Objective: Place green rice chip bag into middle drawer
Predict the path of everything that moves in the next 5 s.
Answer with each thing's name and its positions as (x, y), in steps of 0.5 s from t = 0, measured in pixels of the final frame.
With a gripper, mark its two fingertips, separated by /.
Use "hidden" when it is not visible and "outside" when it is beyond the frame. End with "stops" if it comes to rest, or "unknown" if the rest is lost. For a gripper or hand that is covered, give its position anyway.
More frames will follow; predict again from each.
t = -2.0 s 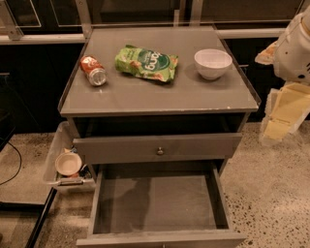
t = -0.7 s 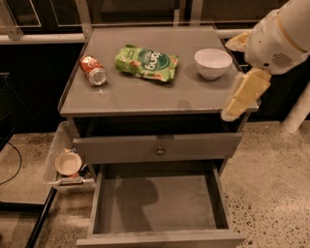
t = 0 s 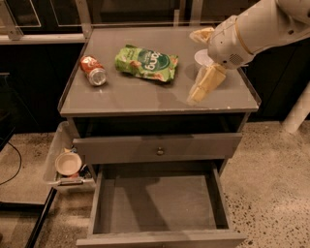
green rice chip bag: (146, 63) (146, 63) (146, 63) (146, 63) (146, 63) (146, 63) (146, 63) (146, 63) (144, 62) (143, 61) (142, 59)
robot gripper: (190, 36)/(190, 103) (181, 34)/(182, 100) (169, 30)/(171, 94) (161, 33)/(163, 91) (157, 34)/(159, 88) (155, 36)/(156, 86) (155, 38)/(153, 85) (153, 43)/(151, 83) (150, 51)/(148, 77) (149, 51)/(147, 72) (150, 50)/(148, 66)

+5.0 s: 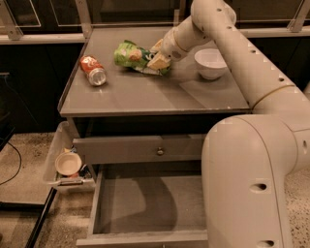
green rice chip bag: (142, 59) (142, 60) (144, 61) (147, 61) (158, 70) (178, 100) (199, 136) (207, 143) (204, 146) (193, 167) (183, 186)
robot gripper: (150, 50)/(148, 66) (149, 52)/(147, 68) (153, 52)/(151, 69) (158, 52)/(157, 69) (171, 61)/(170, 81) (191, 94)/(191, 114) (210, 129)/(214, 149) (217, 137)/(220, 156) (215, 140)/(217, 159) (203, 162)/(203, 178) (192, 181)/(192, 196)

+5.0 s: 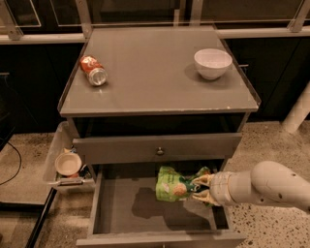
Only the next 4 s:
green rice chip bag: (183, 186) (179, 190) (173, 189) (167, 188) (164, 189) (164, 190) (164, 190) (166, 191) (168, 192)
robot gripper: (192, 181)/(192, 196) (188, 186)/(188, 199) (181, 185)/(180, 198) (174, 184)/(173, 196) (170, 186)/(170, 196) (170, 186)/(169, 197) (170, 186)/(169, 199) (178, 179)/(177, 213) (186, 171)/(185, 226)

